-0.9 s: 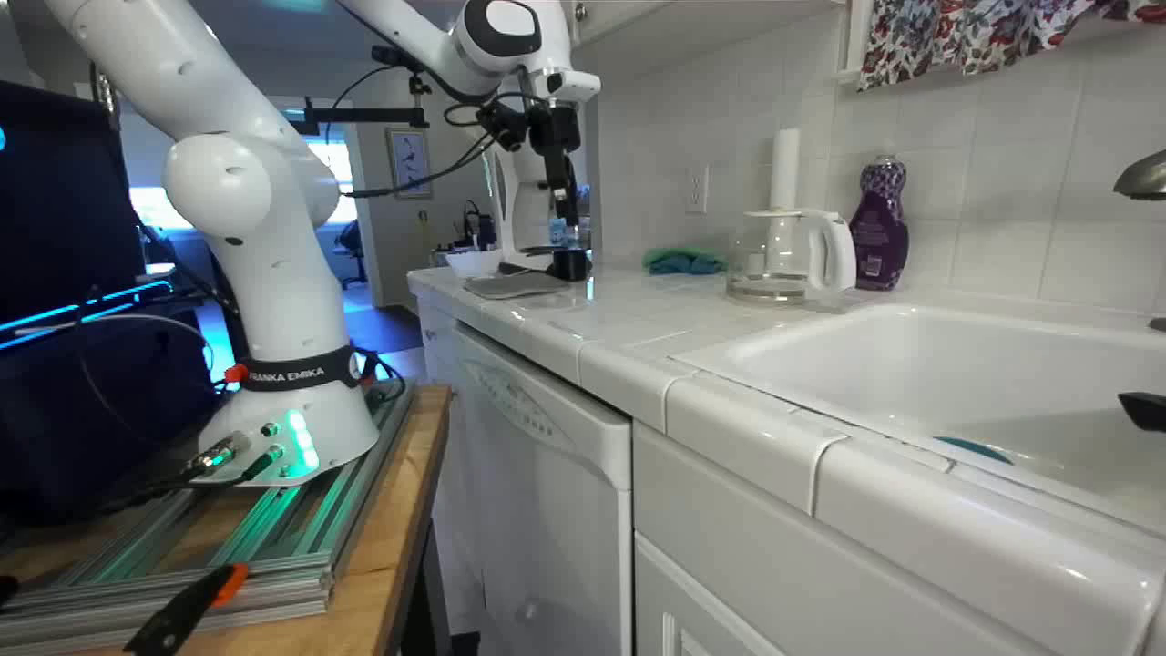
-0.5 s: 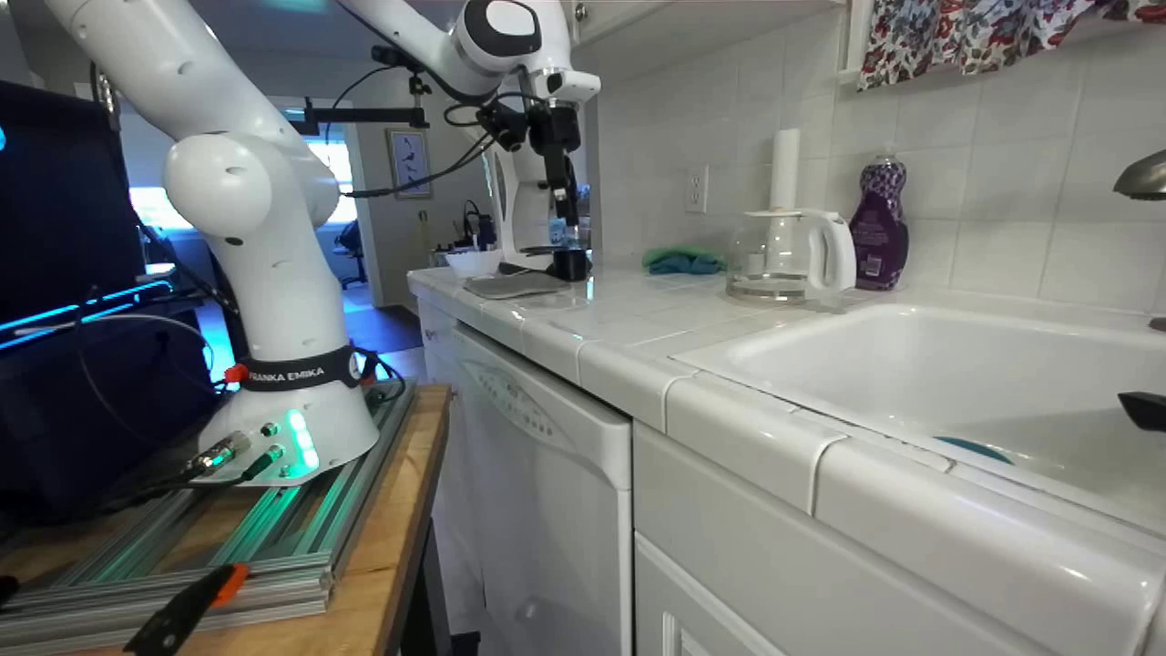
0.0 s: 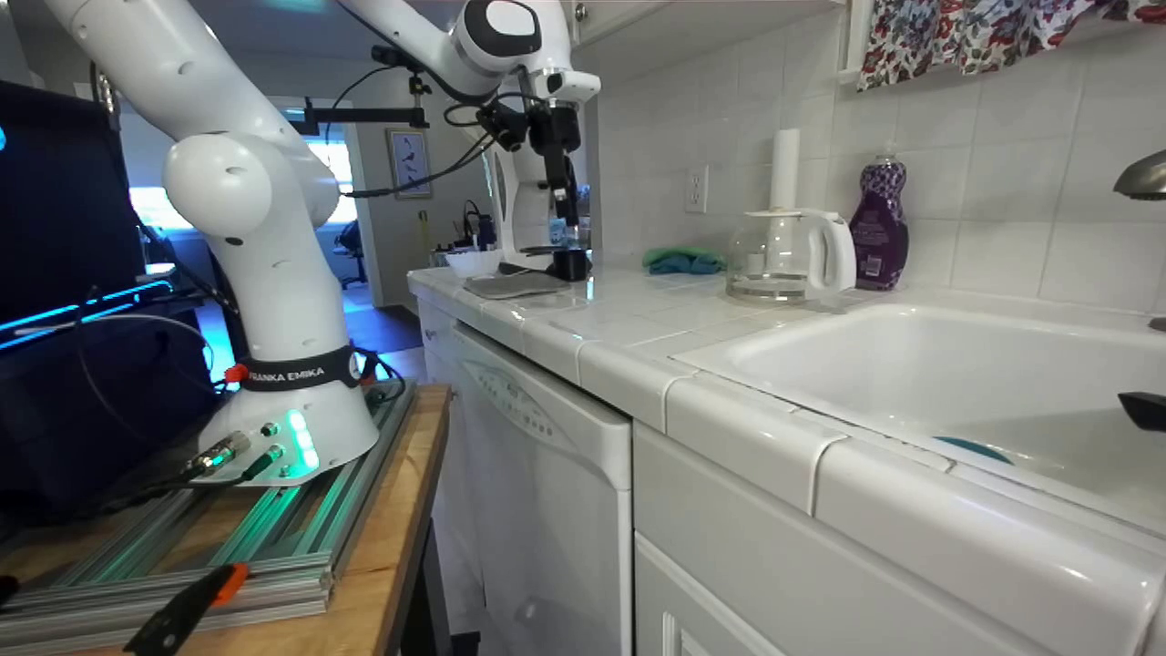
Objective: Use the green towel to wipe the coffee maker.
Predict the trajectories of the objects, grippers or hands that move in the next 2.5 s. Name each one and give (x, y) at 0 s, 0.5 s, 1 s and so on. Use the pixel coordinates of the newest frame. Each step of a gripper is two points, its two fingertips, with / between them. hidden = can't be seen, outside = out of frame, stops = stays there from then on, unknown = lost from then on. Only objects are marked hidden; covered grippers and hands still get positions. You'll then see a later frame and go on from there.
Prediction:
gripper: (567, 216)/(575, 225) (567, 216)/(575, 225) (567, 216)/(575, 225) (567, 216)/(575, 225) (579, 210)/(585, 219) (625, 205)/(615, 211)

